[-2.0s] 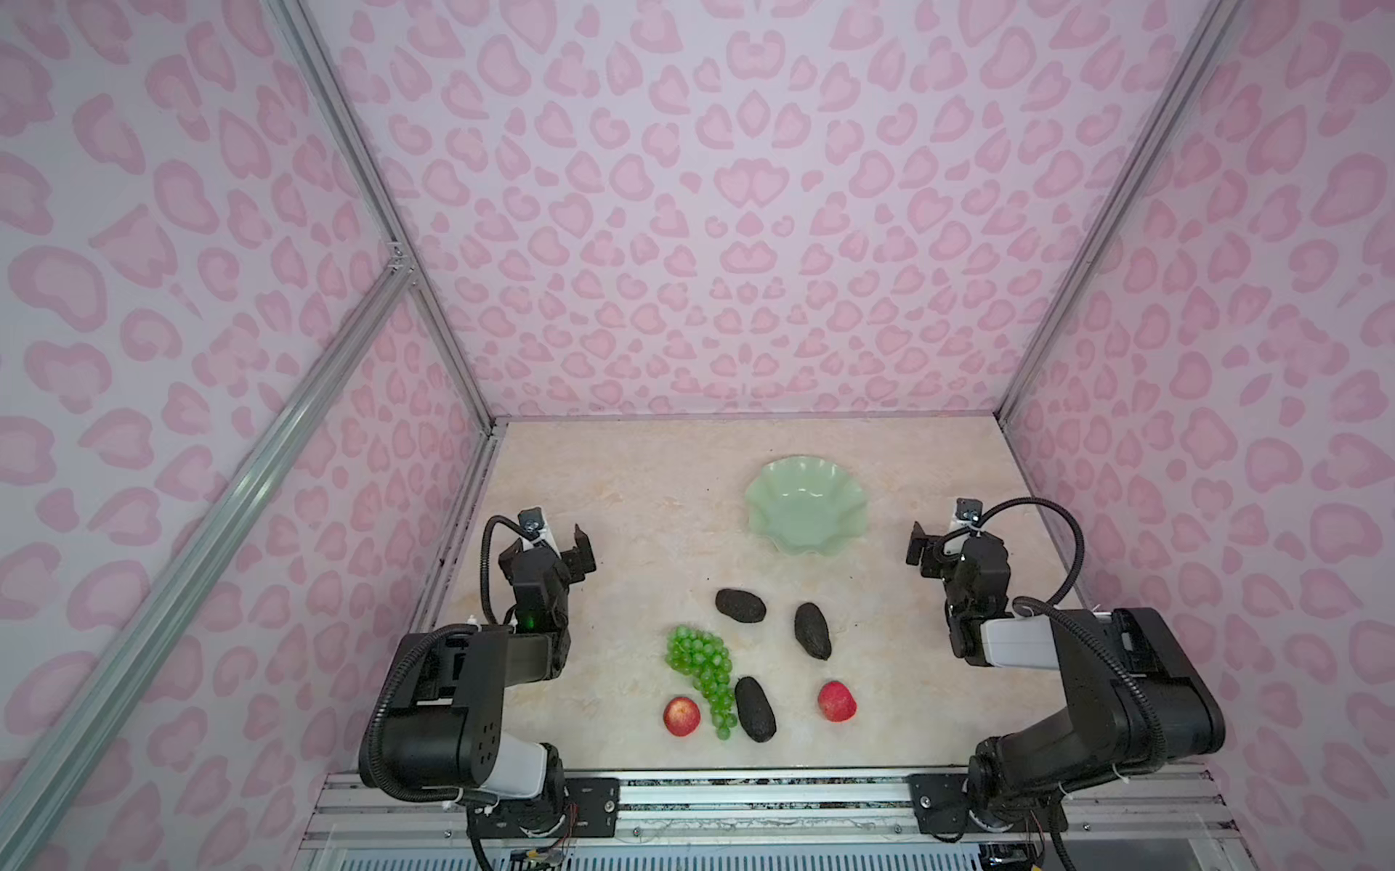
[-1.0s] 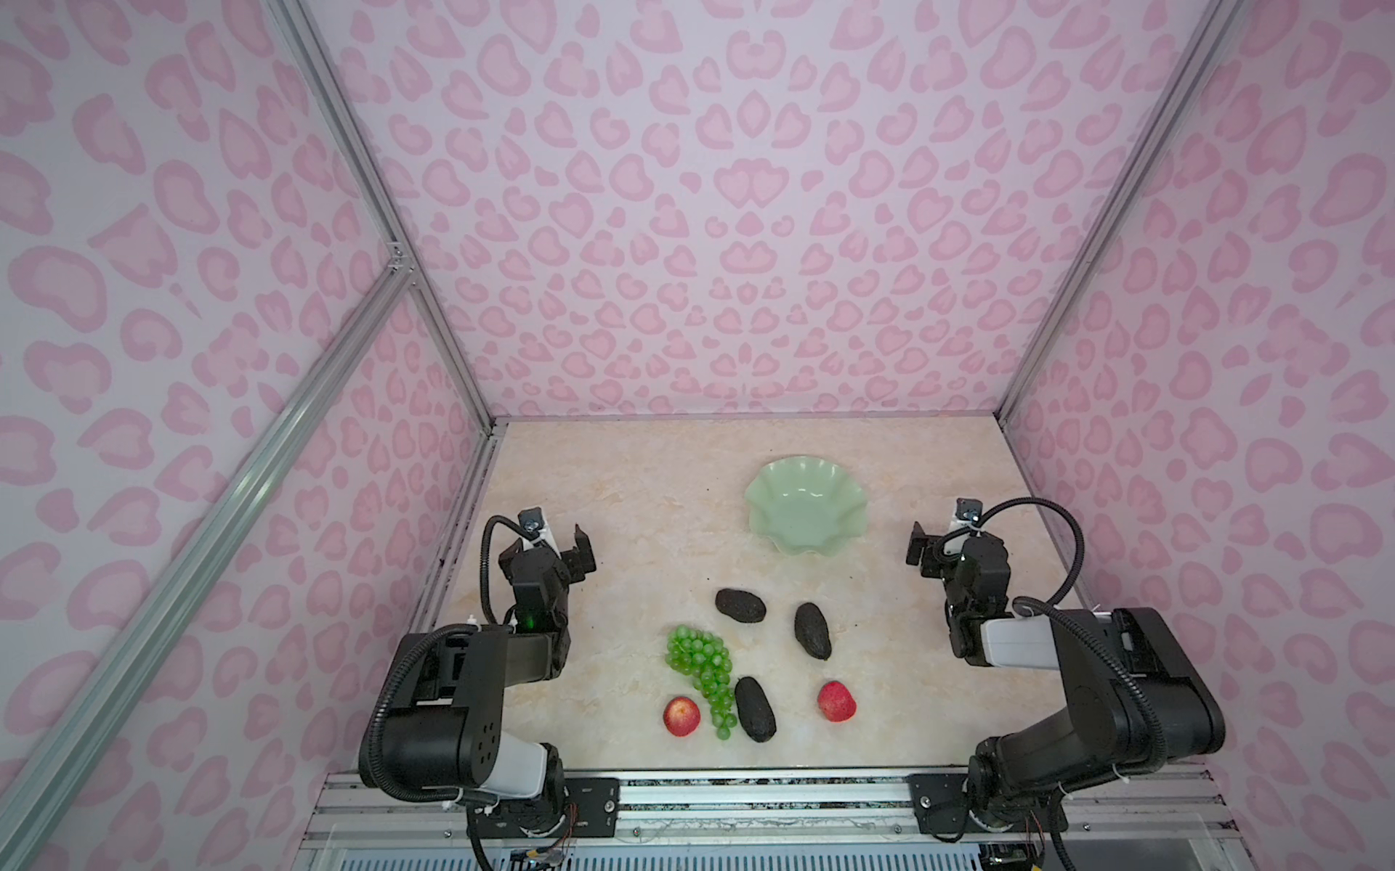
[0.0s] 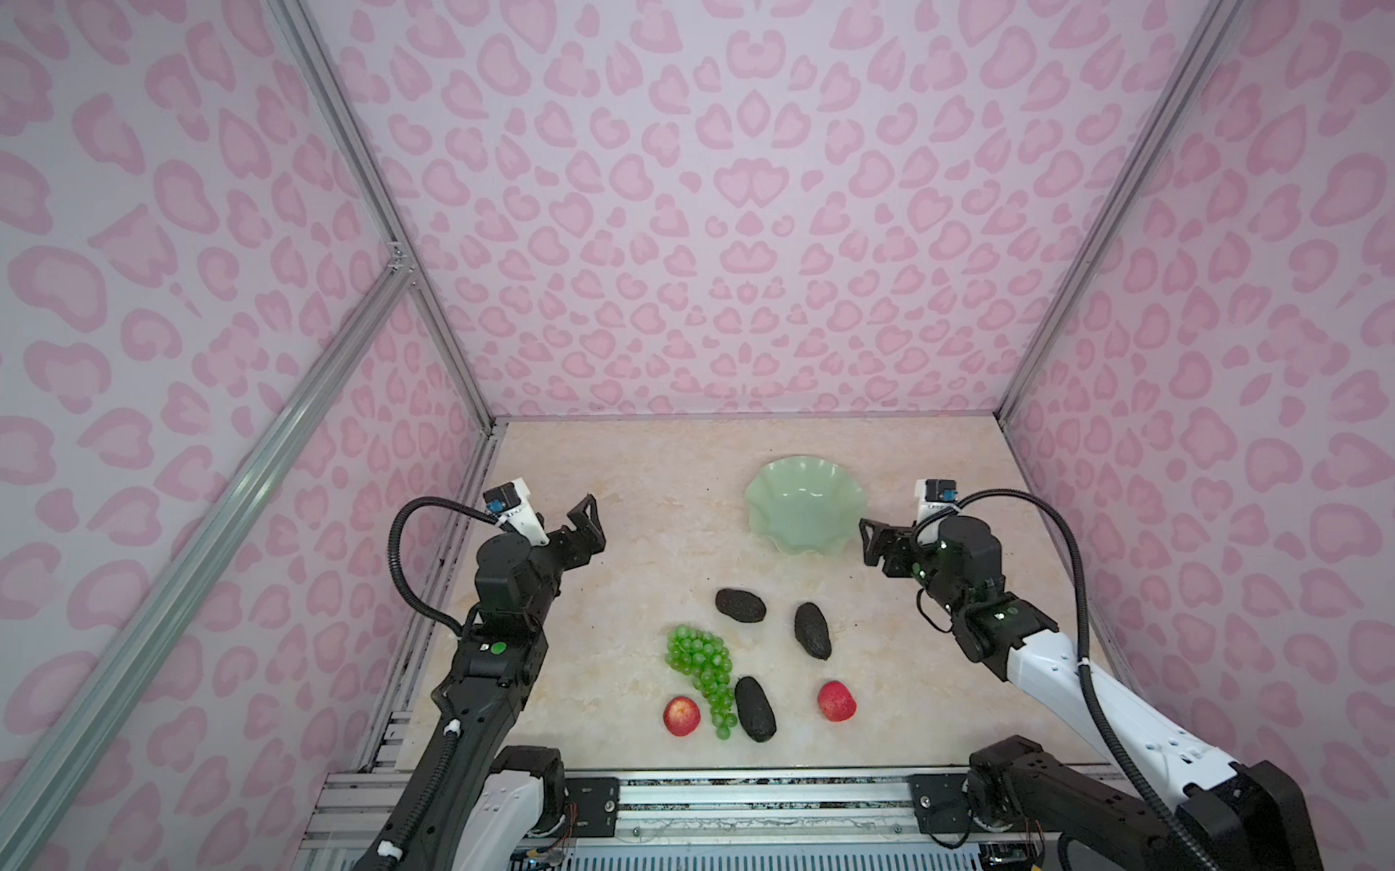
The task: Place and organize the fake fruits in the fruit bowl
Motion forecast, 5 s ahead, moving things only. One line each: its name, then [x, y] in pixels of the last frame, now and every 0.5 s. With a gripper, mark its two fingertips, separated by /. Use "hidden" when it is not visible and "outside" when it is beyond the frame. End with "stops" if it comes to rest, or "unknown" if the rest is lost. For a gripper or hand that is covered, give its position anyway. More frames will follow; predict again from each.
dark avocado: [813, 629] [812, 627] [808, 613] [807, 545] [785, 505] [785, 507] [785, 507] [785, 507] [785, 507] [785, 507] hidden
red-yellow apple: [682, 714] [682, 714] [682, 714] [682, 714] [682, 714] [682, 714] [682, 714] [688, 690] [730, 577] hidden hidden
robot's left gripper: [542, 516]/[592, 499] [573, 553]/[622, 544] [579, 573]/[628, 566] [606, 597]/[652, 595] [636, 642]/[680, 645] [650, 696]/[694, 705] [655, 709]/[693, 717] [669, 697]/[693, 703] [712, 578]/[738, 587] [765, 504]/[788, 512] [774, 517]/[800, 527]
robot's right gripper: [861, 523]/[911, 526] [796, 623]/[842, 616] [794, 629]/[816, 626] [803, 517]/[827, 516] [773, 504]/[795, 502] [775, 487]/[814, 486] [804, 472]/[851, 473] [822, 481]/[868, 484] [842, 512]/[889, 516] [865, 546]/[915, 550] [875, 551]/[928, 557]

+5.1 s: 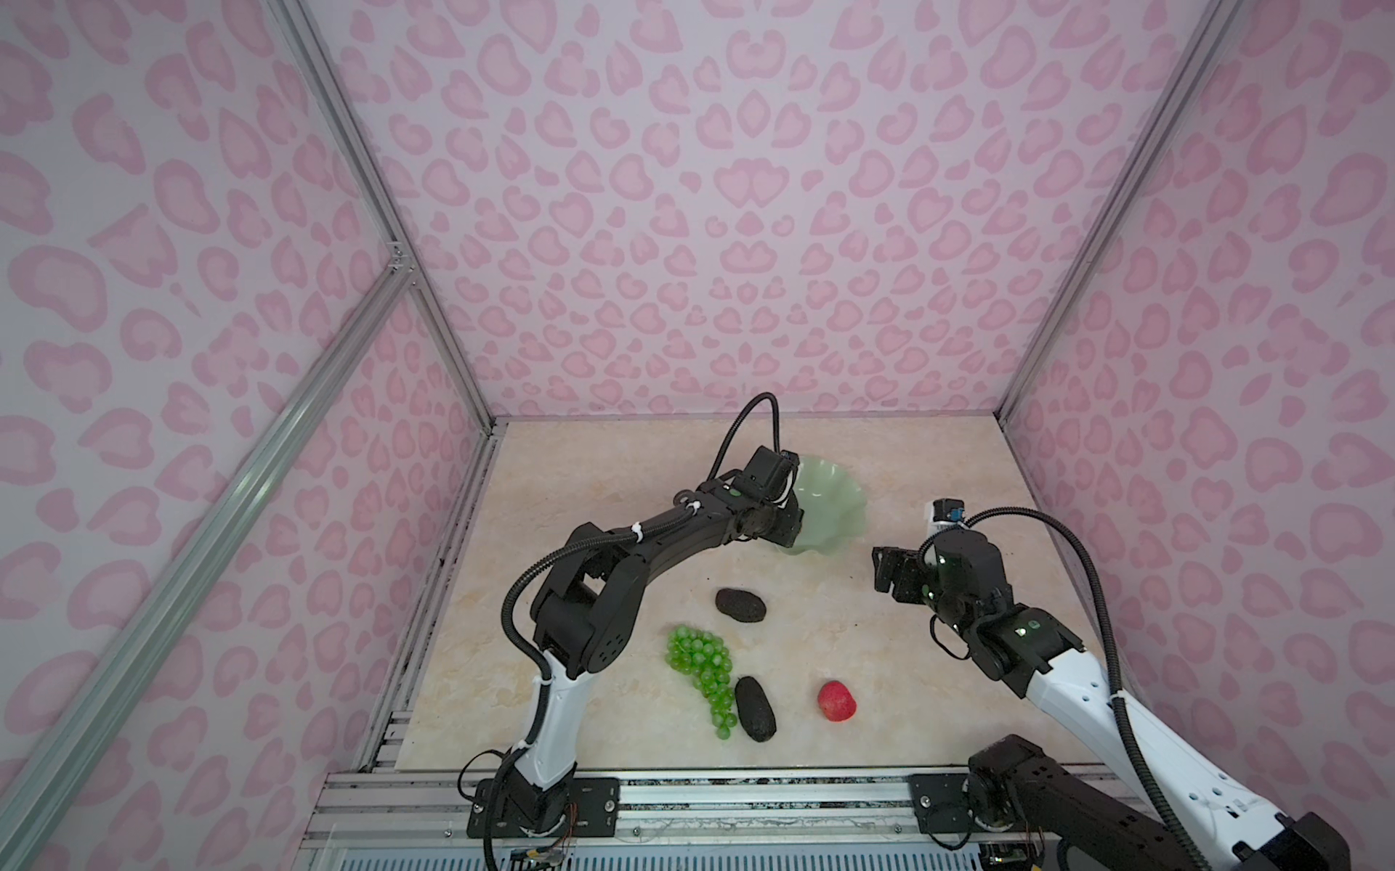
red round fruit: [837, 701] [837, 701] [837, 701] hidden hidden hidden hidden hidden [809, 495] stops
long dark avocado: [754, 708] [754, 708] [754, 708] [754, 708] [754, 708] [754, 708] [754, 708] [754, 708] [754, 708] [764, 682] [791, 614]
robot's left gripper: [774, 519]/[801, 529] [776, 477]/[808, 489] [696, 487]/[743, 502] [619, 531]/[675, 534] [626, 548]/[679, 556] [660, 558]/[709, 577] [660, 564]/[708, 585] stops
robot's right gripper: [874, 551]/[927, 557] [862, 568]/[912, 571] [819, 669]/[866, 662] [808, 700]/[849, 696] [803, 629]/[828, 628] [813, 499]/[836, 500] [791, 489]/[821, 489] [789, 501]/[825, 498] [740, 681]/[774, 664] [742, 714]/[766, 704] [792, 606]/[814, 603]

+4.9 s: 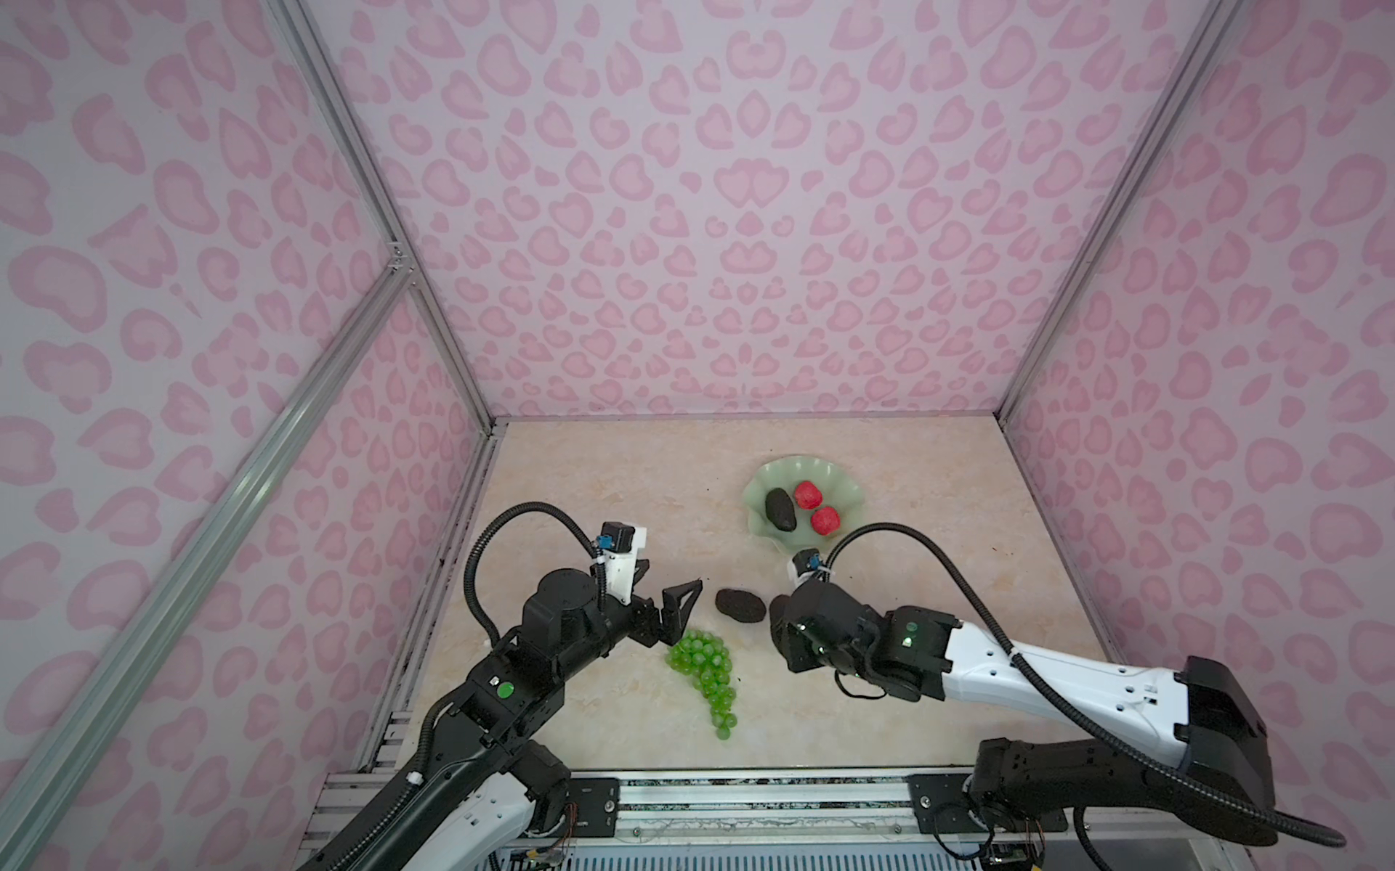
long dark avocado: [787, 627] [822, 529] [811, 518] [811, 523] [811, 523] [811, 523] hidden hidden [811, 523] stops
dark brownish avocado: [741, 605] [741, 605] [741, 605] [741, 605] [741, 605] [748, 599] [794, 534] stops
robot's right gripper: [777, 630]/[799, 626] [818, 519]/[840, 518] [798, 517]/[818, 516] [787, 517]/[819, 512] [734, 611]/[764, 588] [735, 606]/[750, 595] [779, 526]/[798, 519] [781, 520]/[798, 514] [775, 509]/[806, 499] [716, 641]/[747, 610] [684, 668]/[711, 639]

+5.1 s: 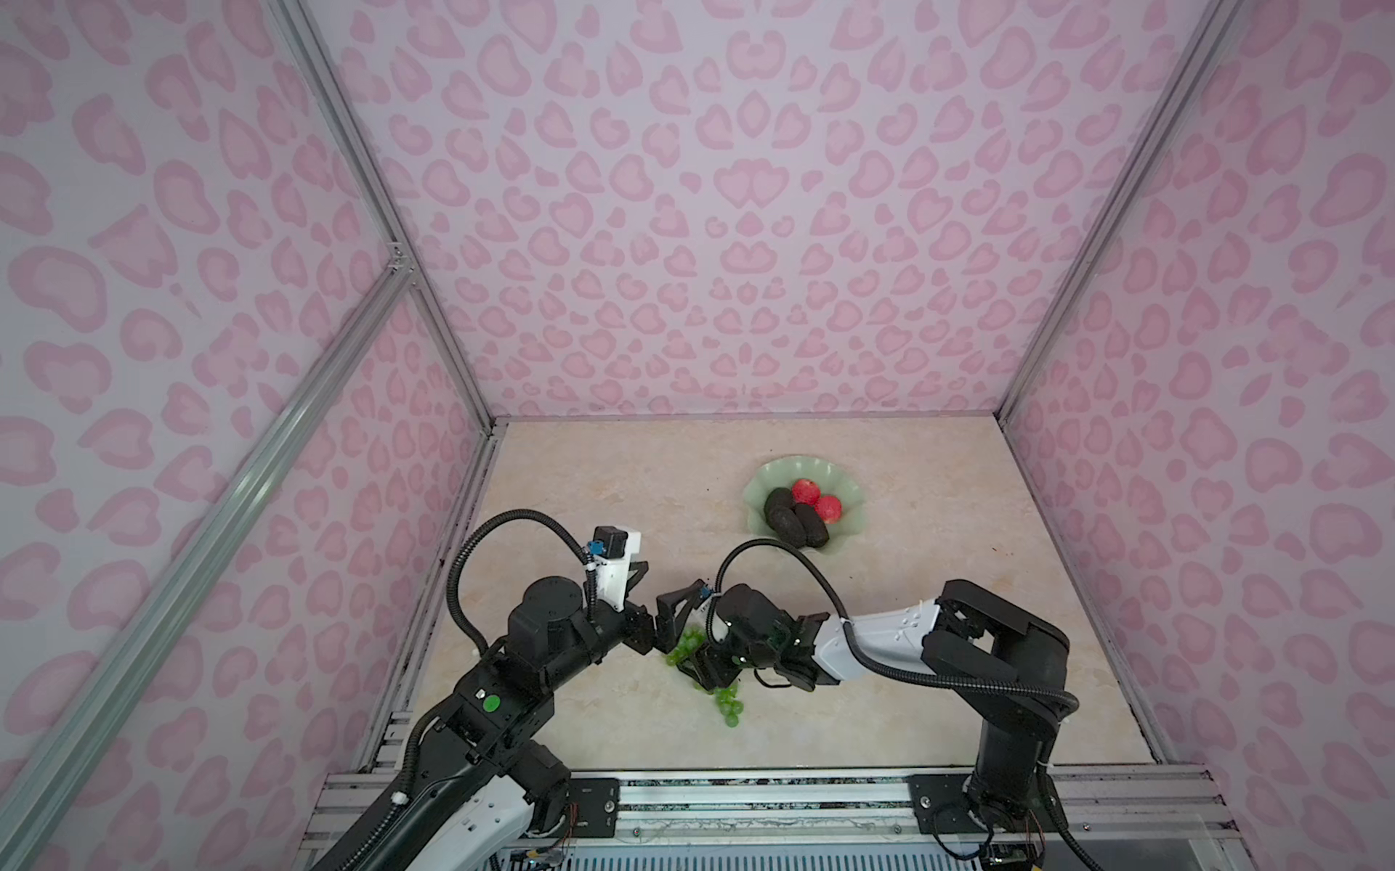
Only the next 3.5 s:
green grape bunch: [706, 668] [724, 638] [767, 528] [814, 501] [818, 504] stops
robot's left gripper: [648, 565]/[698, 589] [658, 563]/[707, 587] [703, 543]/[746, 575] [730, 539]/[771, 567] [726, 540]/[770, 565] [709, 537]/[757, 562] [593, 540]/[651, 546] [526, 557]/[584, 545]
robot's right gripper: [680, 665]/[705, 639] [704, 621]/[711, 616] [762, 521]/[768, 518] [808, 496]/[814, 496] [802, 498]/[824, 498] [802, 477]/[846, 474] [888, 512]/[945, 513] [924, 540]/[982, 550]

